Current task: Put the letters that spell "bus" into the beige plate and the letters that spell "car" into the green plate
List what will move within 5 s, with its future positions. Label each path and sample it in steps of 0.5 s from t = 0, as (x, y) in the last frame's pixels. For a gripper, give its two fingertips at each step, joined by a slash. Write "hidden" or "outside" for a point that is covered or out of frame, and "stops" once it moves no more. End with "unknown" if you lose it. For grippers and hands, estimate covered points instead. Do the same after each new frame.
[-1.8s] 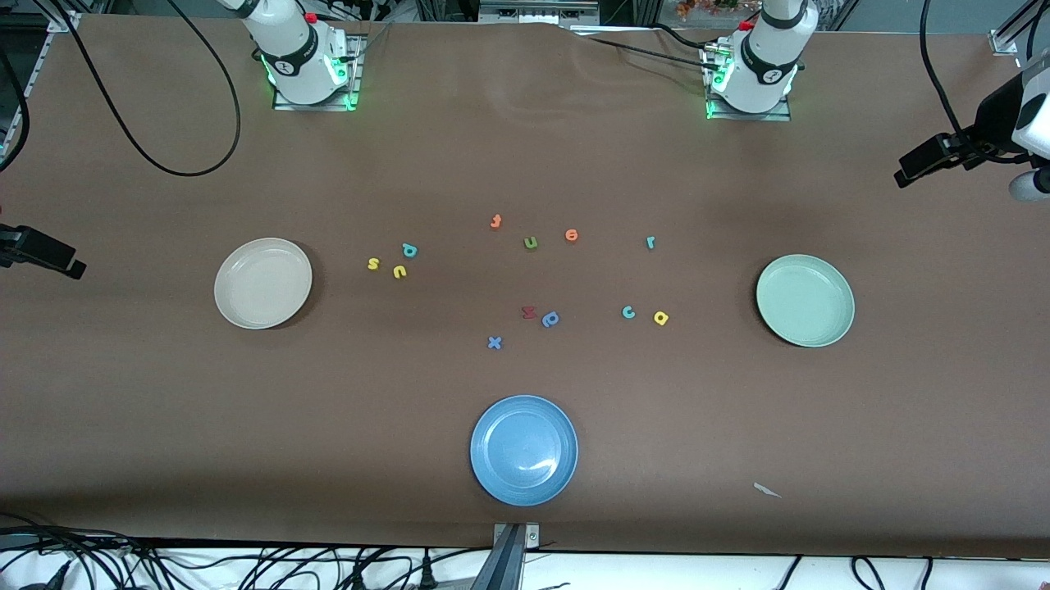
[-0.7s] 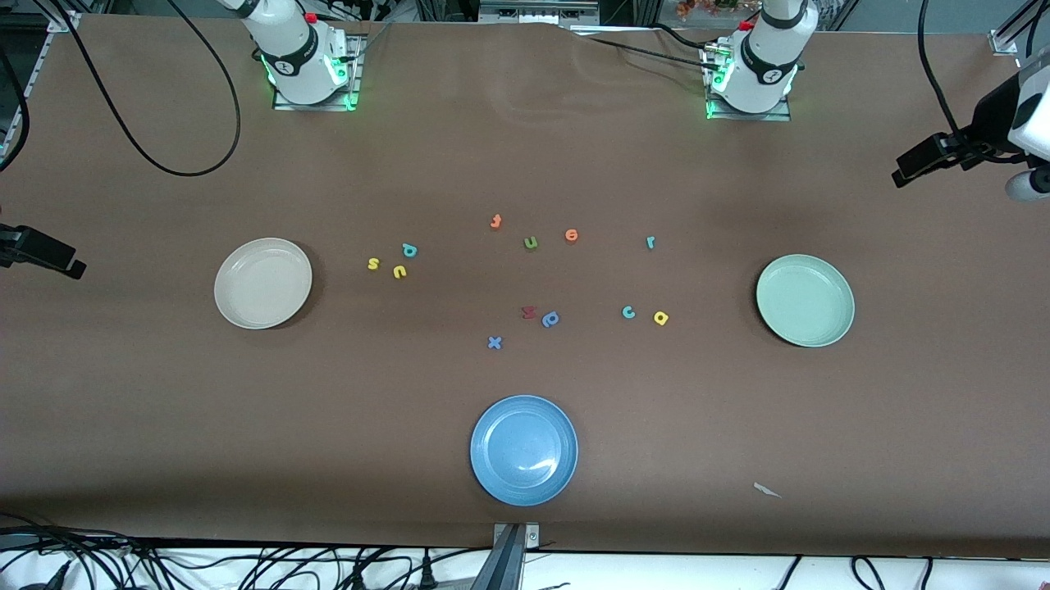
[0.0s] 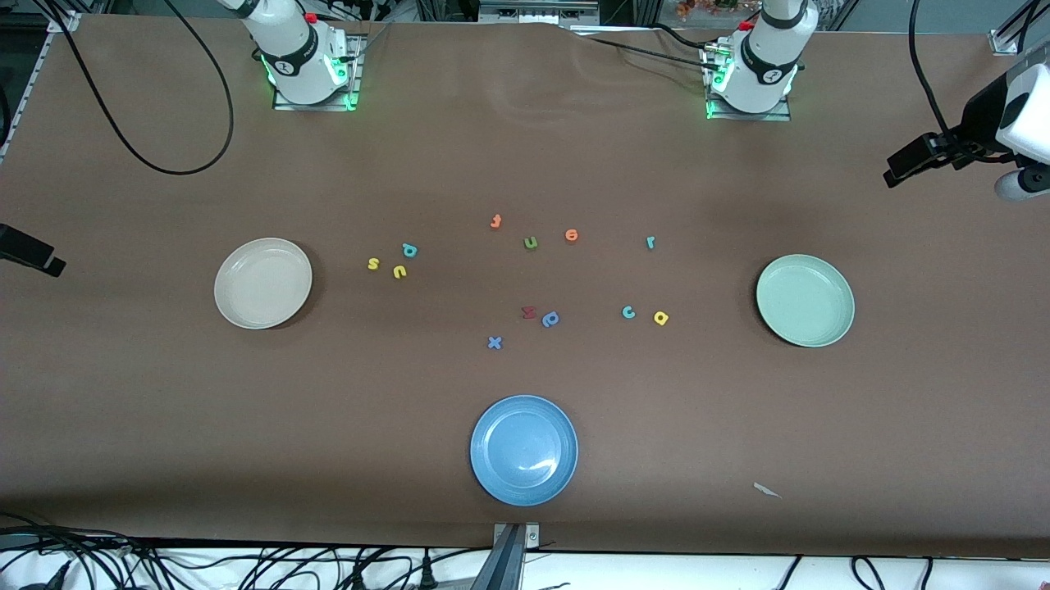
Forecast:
robot's right gripper: outside/(60, 269) outside/(60, 240) (22, 227)/(87, 236) (37, 225)/(101, 232) (49, 223)/(112, 230) (71, 222)/(134, 226) (71, 221)/(134, 226) (122, 228)/(184, 232) (261, 242)/(317, 248) (313, 246)/(362, 251) (331, 251)/(375, 254)

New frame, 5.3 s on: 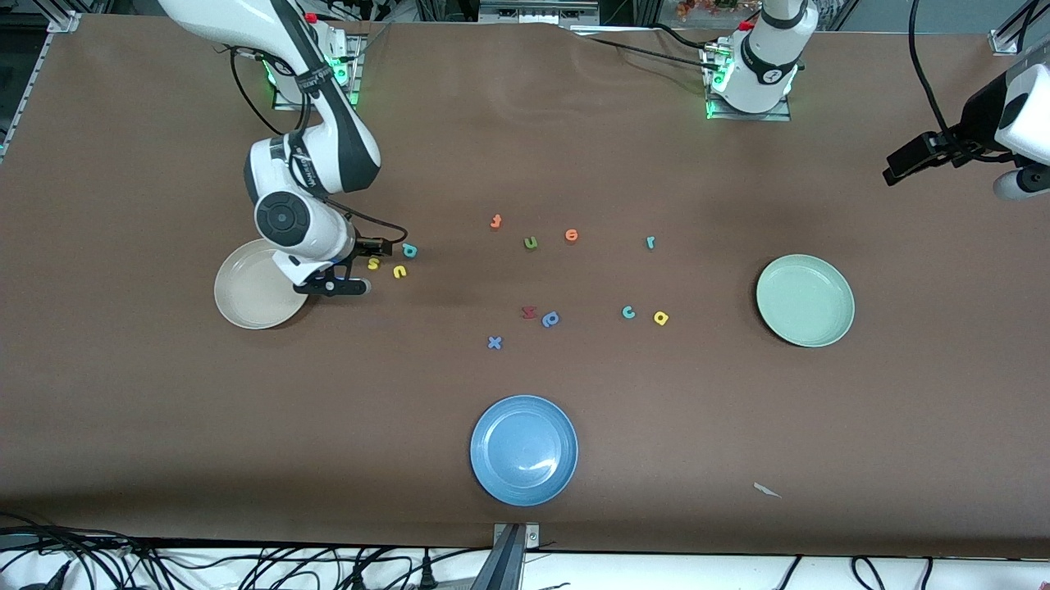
yellow letter s: (372, 264) (372, 264) (372, 264) (372, 264) (373, 264) (374, 265) (374, 265) hidden hidden hidden (243, 300)
robot's right gripper: (338, 251)/(380, 253) (348, 255)/(387, 255) (352, 262)/(386, 261) (356, 262)/(385, 261) (361, 264)/(388, 263) (371, 264)/(382, 264) (371, 264)/(381, 263) (308, 266)/(320, 265) (236, 286)/(247, 285) (236, 295)/(252, 293) (269, 283)/(314, 283)

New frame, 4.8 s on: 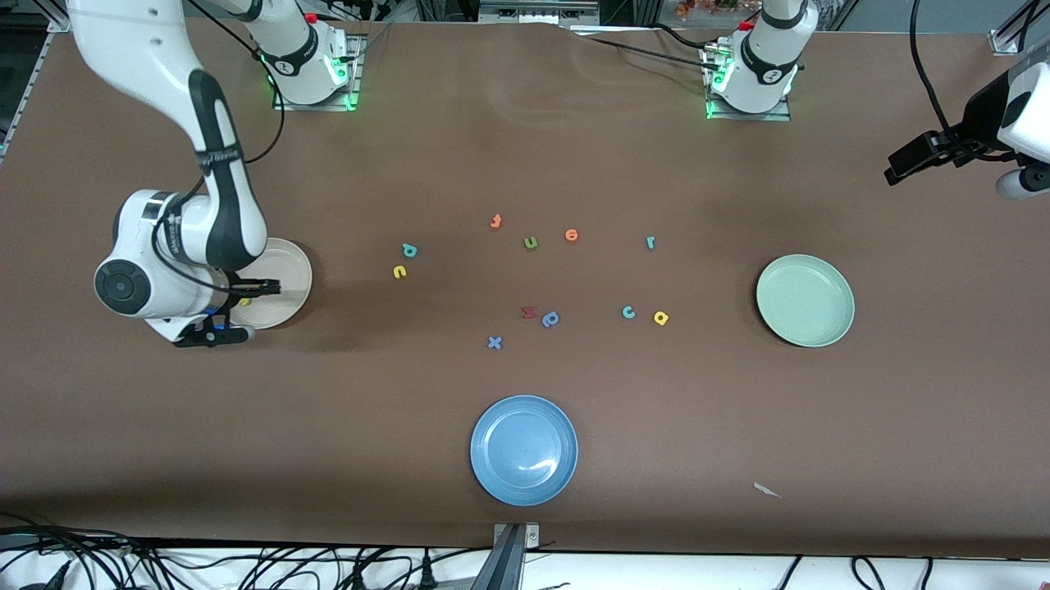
robot's left gripper: (889, 177)/(950, 161) (881, 176)/(943, 161) (877, 180)/(939, 166) (855, 199)/(916, 186) (842, 206)/(903, 194) (797, 215)/(857, 208) (723, 218)/(778, 224) (687, 233)/(735, 240) (646, 239)/(688, 250) (647, 229)/(688, 238) (633, 225)/(671, 235)
robot's right gripper: (237, 292)/(272, 289) (324, 275)/(368, 280) (375, 254)/(414, 267) (384, 246)/(420, 263) (393, 244)/(425, 261) (388, 240)/(420, 258) (395, 241)/(422, 258) (403, 241)/(424, 254) stops

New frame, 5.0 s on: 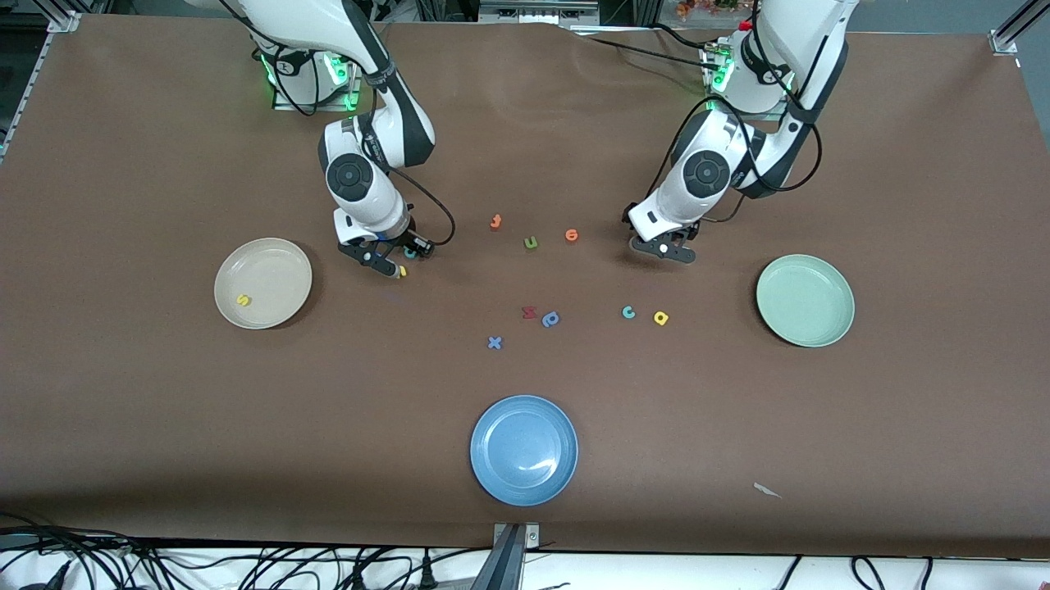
teal letter b: (409, 251) hidden hidden hidden hidden hidden hidden hidden hidden (266, 290) (266, 290)
robot's left gripper: (633, 225)/(671, 235) (631, 226)/(661, 233) (635, 230)/(665, 237) (639, 235)/(665, 241) (643, 238)/(659, 241) (646, 239)/(653, 241) (698, 259)/(706, 262) (783, 272)/(791, 275) (809, 278)/(818, 281) (802, 276)/(824, 284) (757, 280)/(780, 287)
robot's right gripper: (404, 244)/(423, 254) (401, 248)/(420, 257) (401, 249)/(420, 258) (405, 250)/(417, 257) (395, 247)/(409, 254) (308, 274)/(324, 278) (256, 287)/(272, 288) (256, 293)/(295, 294) (330, 279)/(375, 278) (368, 272)/(409, 264) (374, 275)/(413, 265)

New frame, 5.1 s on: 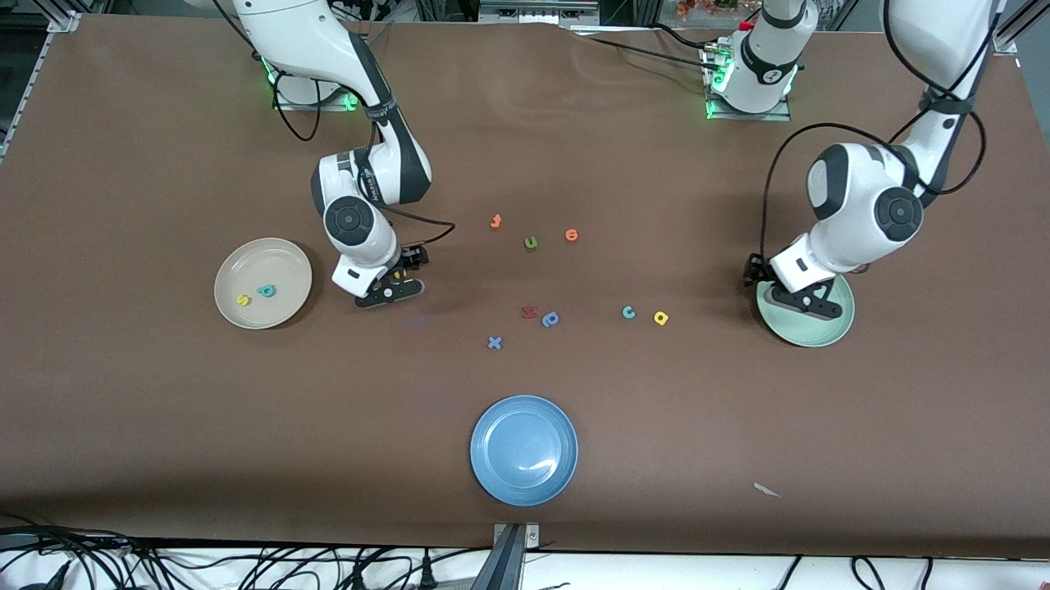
yellow letter a: (661, 318) (661, 318) (661, 318) hidden hidden hidden (685, 327) (751, 317) (791, 286) (785, 284) (783, 284)
robot's left gripper: (747, 282)/(770, 289) (657, 295)/(679, 301) (646, 306)/(670, 312) (645, 308)/(669, 314) (646, 311)/(668, 317) (651, 314)/(665, 319) (680, 325)/(694, 329) (742, 312)/(757, 316) (783, 278)/(798, 282) (783, 273)/(807, 279) (745, 282)/(768, 287)
robot's right gripper: (375, 276)/(414, 266) (383, 277)/(411, 270) (388, 276)/(407, 272) (391, 276)/(405, 272) (361, 281)/(373, 278) (281, 293)/(294, 291) (257, 297)/(287, 295) (175, 285)/(229, 283) (129, 273)/(188, 274) (119, 274)/(174, 279) (71, 260)/(130, 270)

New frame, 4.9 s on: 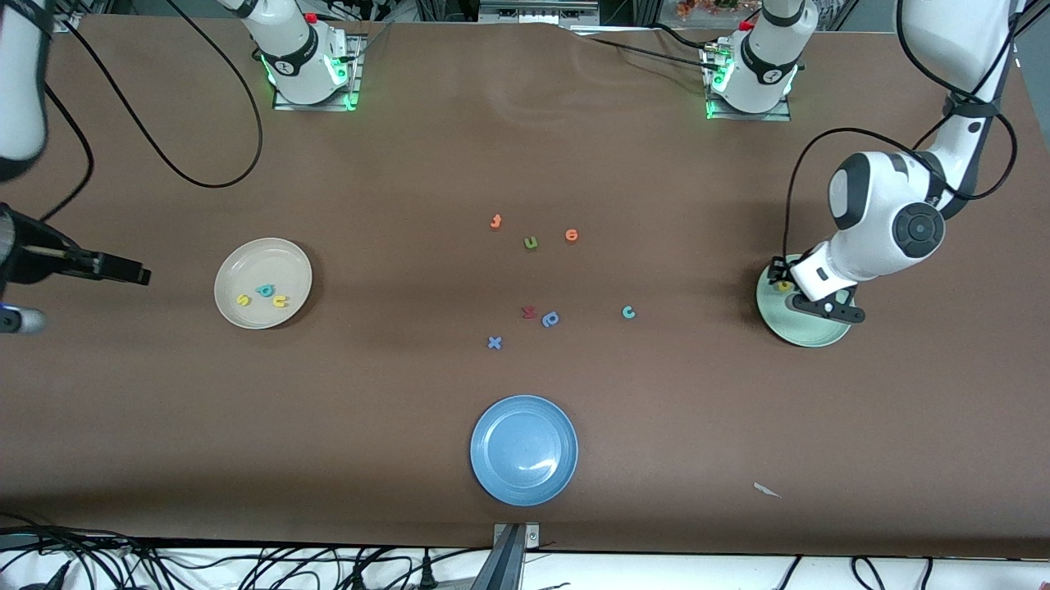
robot's left gripper: (770, 280)/(793, 285) (679, 286)/(701, 291) (616, 292)/(638, 299) (613, 299)/(633, 309) (628, 310)/(649, 319) (628, 309)/(649, 318) (628, 308)/(648, 317) (629, 311)/(649, 320) stops
robot's right gripper: (89, 269)/(146, 277) (62, 246)/(120, 259) stops

